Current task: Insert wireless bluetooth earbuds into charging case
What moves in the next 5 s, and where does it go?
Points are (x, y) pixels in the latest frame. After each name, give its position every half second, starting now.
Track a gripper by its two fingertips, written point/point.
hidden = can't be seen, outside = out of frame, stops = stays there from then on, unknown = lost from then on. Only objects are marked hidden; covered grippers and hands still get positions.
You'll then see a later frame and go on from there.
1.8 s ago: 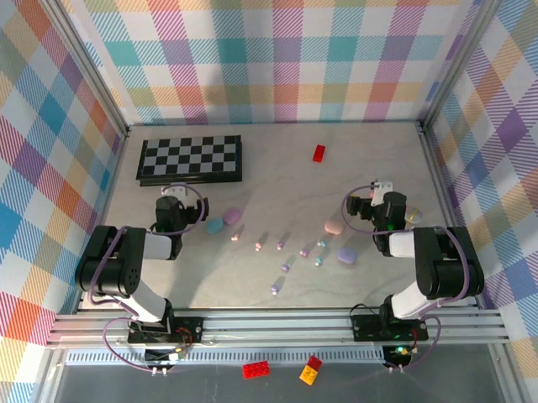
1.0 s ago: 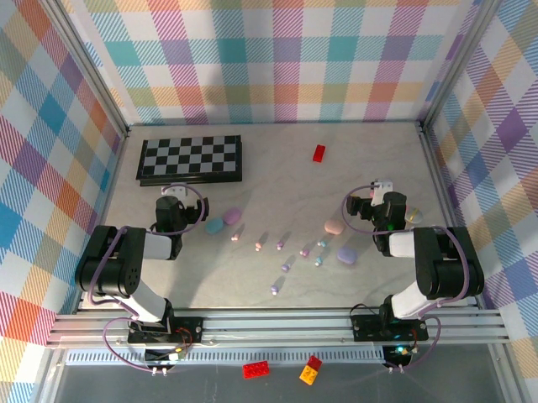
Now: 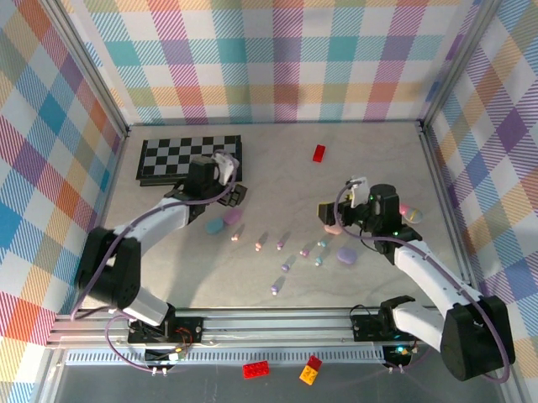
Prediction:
purple earbud charging case: (232, 216) hidden hidden hidden (275, 214) (281, 214) (282, 213) (288, 202) (298, 192) (301, 185) (301, 183)
robot's left gripper: (220, 174)/(242, 188) (231, 202)/(243, 214) (230, 212)/(238, 221) (241, 207)/(248, 214) (277, 213)/(281, 222) (284, 211)/(287, 221) (284, 210)/(287, 221) (280, 192)/(295, 218) (284, 182)/(295, 207) (298, 178)/(304, 207) (301, 177)/(305, 200)
robot's right gripper: (323, 201)/(348, 194) (305, 217)/(328, 208) (303, 218)/(326, 210) (299, 206)/(322, 206) (288, 207)/(300, 213) (285, 209)/(290, 213) (285, 211)/(288, 213) (292, 199)/(294, 201) (306, 188)/(306, 190) (309, 180)/(308, 183) (310, 178)/(308, 182)

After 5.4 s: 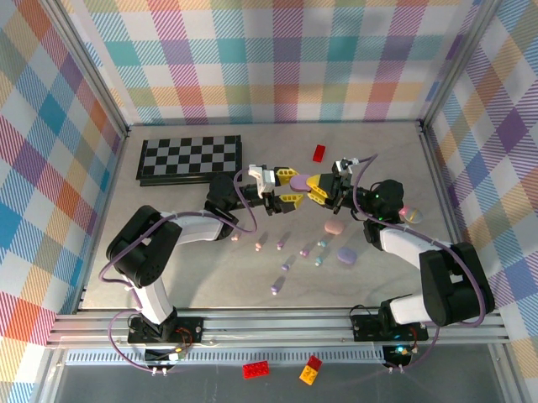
purple earbud charging case: (301, 183) (301, 183) (301, 183) (301, 183) (301, 188) (300, 192) (294, 195) (291, 192) (287, 189) (281, 184) (276, 179)
robot's left gripper: (302, 178)/(305, 196) (305, 180)/(308, 198) (305, 180)/(308, 196) (305, 180)/(307, 194) (307, 186)/(308, 199) (302, 189)/(302, 201) (296, 194)/(297, 205) (293, 190)/(295, 201) (293, 191)/(295, 203) (291, 191)/(292, 202) (279, 182)/(282, 193)
robot's right gripper: (310, 178)/(308, 181) (310, 178)/(308, 181) (310, 178)/(308, 181) (310, 178)/(308, 181) (309, 179)/(307, 189) (310, 180)/(323, 179) (293, 203)/(310, 182) (294, 193)/(314, 173) (296, 181)/(318, 162) (299, 175)/(325, 159) (319, 193)/(346, 189)

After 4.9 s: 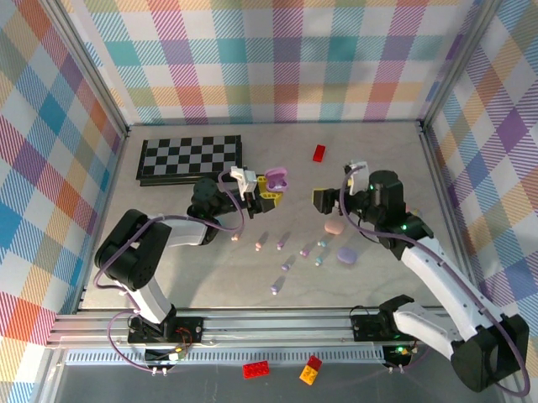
purple earbud charging case: (277, 180) (274, 178) (268, 174) stops
purple earbud: (305, 251) (305, 251) (305, 251) (305, 251) (305, 251) hidden hidden (298, 235) (297, 235) (293, 236) (288, 235)
robot's left gripper: (280, 183)/(283, 194) (276, 181)/(280, 191) (270, 177)/(274, 187) stops
robot's right gripper: (317, 187)/(345, 179) (309, 223)/(327, 231) (296, 242)/(309, 253) (293, 241)/(305, 250) (299, 242)/(310, 248) (301, 243)/(306, 245) (301, 239)/(305, 240) (295, 226)/(303, 228) (294, 224)/(303, 227) (289, 229)/(298, 231) (285, 227)/(293, 230)

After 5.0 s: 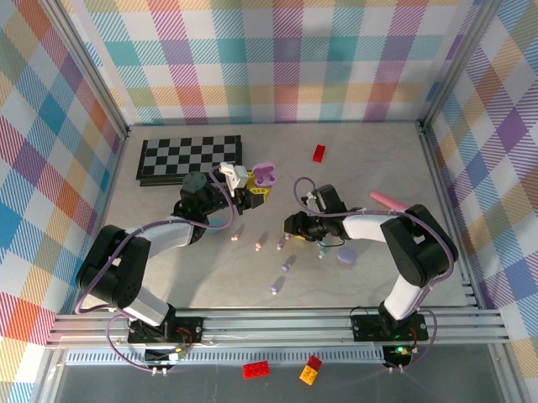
purple earbud charging case: (264, 175) (258, 170) (229, 151) (219, 147) (219, 147) (219, 147) (219, 147) (218, 147) (218, 146) (228, 155) (246, 170)
robot's left gripper: (266, 178)/(271, 188) (263, 175)/(268, 185) (231, 154)/(238, 162) (222, 150)/(229, 158) (222, 150)/(229, 158) (222, 150)/(229, 158) (222, 150)/(229, 158) (222, 150)/(229, 157) (221, 149)/(228, 157) (226, 152)/(233, 160) (244, 166)/(249, 175)
robot's right gripper: (285, 227)/(293, 230) (285, 227)/(293, 230) (281, 219)/(291, 219) (279, 224)/(291, 220) (280, 228)/(291, 224) (275, 230)/(284, 227) (276, 230)/(286, 225) (277, 233)/(286, 228) (278, 232)/(283, 230) (281, 225)/(286, 223) (290, 200)/(295, 199)

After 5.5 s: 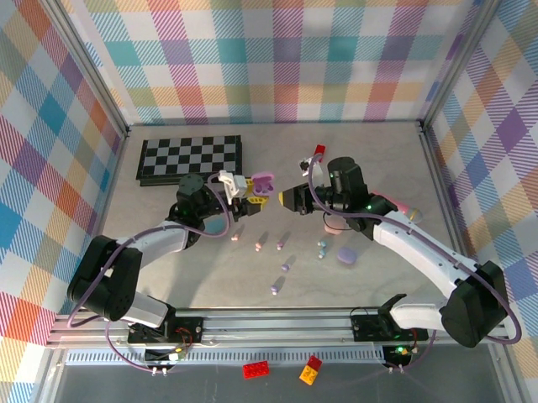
purple earbud charging case: (263, 184) (268, 190) (271, 193) (271, 192) (270, 185) (262, 177) (252, 168) (247, 165) (239, 160) (222, 152) (218, 149)
purple earbud: hidden hidden hidden hidden (274, 190) (268, 182) (258, 173) (253, 169) (244, 163) (229, 154) (224, 152)
robot's left gripper: (265, 186)/(269, 197) (272, 195)/(275, 206) (274, 196)/(276, 207) (273, 195)/(276, 206) (272, 186)/(275, 198) (266, 179)/(270, 190) (254, 171)/(259, 181) (250, 168)/(256, 178) (241, 164)/(247, 173) (224, 155)/(231, 162) (220, 153)/(228, 160)
robot's right gripper: (281, 191)/(285, 190) (277, 189)/(280, 187) (275, 190)/(279, 188) (275, 190)/(281, 187) (284, 189)/(296, 185) (288, 220)/(301, 219) (277, 246)/(287, 248) (271, 234)/(280, 235) (275, 233)/(286, 232) (270, 234)/(281, 230) (276, 239)/(285, 234)

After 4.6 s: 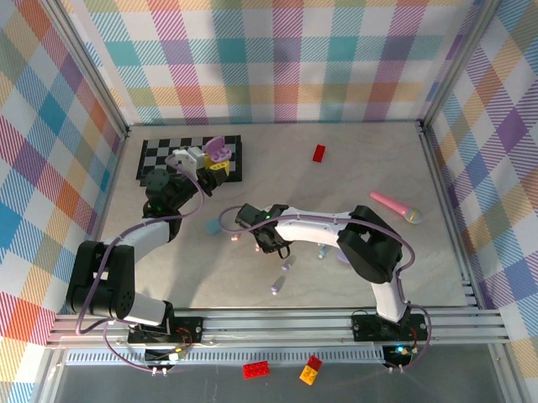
purple earbud charging case: (218, 149) (217, 149) (217, 149) (217, 149) (217, 149) (221, 149) (242, 156) (261, 164) (273, 172) stops
purple earbud: (224, 152) (224, 152) (224, 152) (224, 152) (224, 152) (228, 152) (248, 160) (267, 168) (276, 174) hidden hidden
robot's left gripper: (221, 154)/(229, 161) (220, 153)/(228, 160) (220, 153)/(228, 160) (220, 154)/(228, 160) (220, 153)/(228, 160) (221, 152)/(228, 159) (241, 159)/(247, 167) (265, 168)/(270, 176) (277, 175)/(282, 184) stops
robot's right gripper: (272, 238)/(283, 233) (275, 239)/(283, 234) (272, 238)/(280, 234) (273, 238)/(279, 234) (273, 238)/(278, 234) (275, 236)/(278, 234) (279, 204)/(283, 203) (283, 176)/(286, 177) (276, 166)/(278, 166) (272, 166)/(275, 167) (271, 166)/(274, 167)

